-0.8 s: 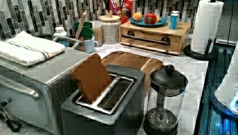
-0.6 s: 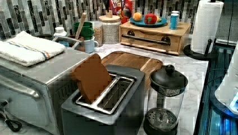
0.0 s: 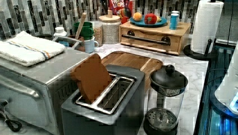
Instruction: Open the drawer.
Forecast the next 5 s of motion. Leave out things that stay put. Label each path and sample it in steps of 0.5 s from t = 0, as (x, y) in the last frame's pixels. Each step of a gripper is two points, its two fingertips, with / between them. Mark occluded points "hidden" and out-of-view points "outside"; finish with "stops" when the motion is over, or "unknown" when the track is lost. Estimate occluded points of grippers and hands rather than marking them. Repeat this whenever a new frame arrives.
black robot gripper: (107, 12)/(126, 9) (112, 19)/(129, 16) (129, 25)/(142, 22) (142, 28)/(152, 24) (138, 26)/(147, 22) (133, 24)/(142, 20) (137, 34)/(145, 28) (141, 44)/(148, 37) (142, 48)/(149, 42) (140, 48)/(149, 43) (134, 47)/(145, 43)

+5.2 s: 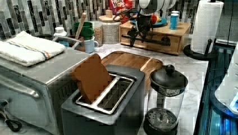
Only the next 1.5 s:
wooden drawer with black handle: (150, 40) (146, 43) (142, 47) (139, 50)
black robot gripper: (131, 47)/(142, 42) (123, 53)/(135, 48) (116, 59)/(127, 54) (109, 64)/(121, 58)

